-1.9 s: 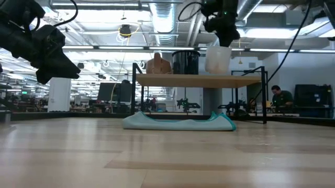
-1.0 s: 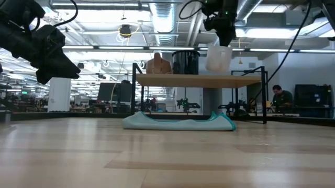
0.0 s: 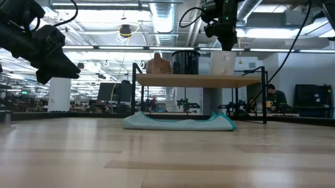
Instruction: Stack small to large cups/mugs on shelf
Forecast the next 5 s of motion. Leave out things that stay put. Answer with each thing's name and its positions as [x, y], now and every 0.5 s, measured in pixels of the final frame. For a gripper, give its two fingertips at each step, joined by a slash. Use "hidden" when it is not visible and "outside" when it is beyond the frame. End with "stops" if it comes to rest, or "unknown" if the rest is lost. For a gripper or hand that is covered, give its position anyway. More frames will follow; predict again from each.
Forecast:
translucent white plastic cup: [222, 64] [223, 65] [220, 64] [220, 63] [220, 63] [221, 64] [220, 64] [218, 64] stops
robot's right gripper: [224, 60]/[224, 60] [223, 59]/[223, 60] [220, 64]/[220, 64] [220, 67]/[220, 67] [220, 67]/[221, 67] [216, 60]/[217, 60] [216, 60]/[217, 60] [217, 60]/[218, 60] [216, 59]/[216, 59] [216, 59]/[217, 59] [218, 53]/[219, 53]

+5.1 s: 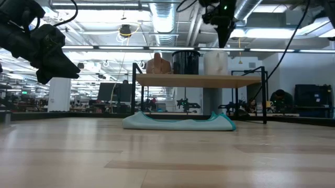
robot's left gripper: [78, 77]/[79, 73] [79, 78]/[81, 74] [84, 70]/[86, 66] [88, 63]/[88, 60] [92, 47]/[92, 47] [93, 37]/[93, 37] [94, 34]/[94, 34] [96, 47]/[96, 47] [96, 54]/[96, 54] [93, 49]/[93, 49] [93, 53]/[93, 53]
robot's right gripper: [219, 49]/[221, 49] [222, 12]/[223, 14] outside [249, 3]/[249, 4] [257, 24]/[257, 24] [268, 25]/[268, 25] [263, 28]/[263, 28] [256, 44]/[256, 44] [256, 46]/[256, 46] [256, 43]/[256, 44] [257, 42]/[257, 42]

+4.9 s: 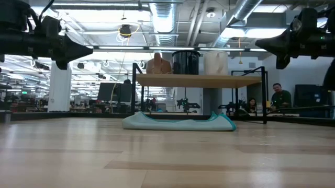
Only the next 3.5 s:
robot's right gripper: [257, 42]/[257, 42] [257, 42]/[257, 43] [257, 42]/[257, 42] [255, 57]/[255, 57] stops

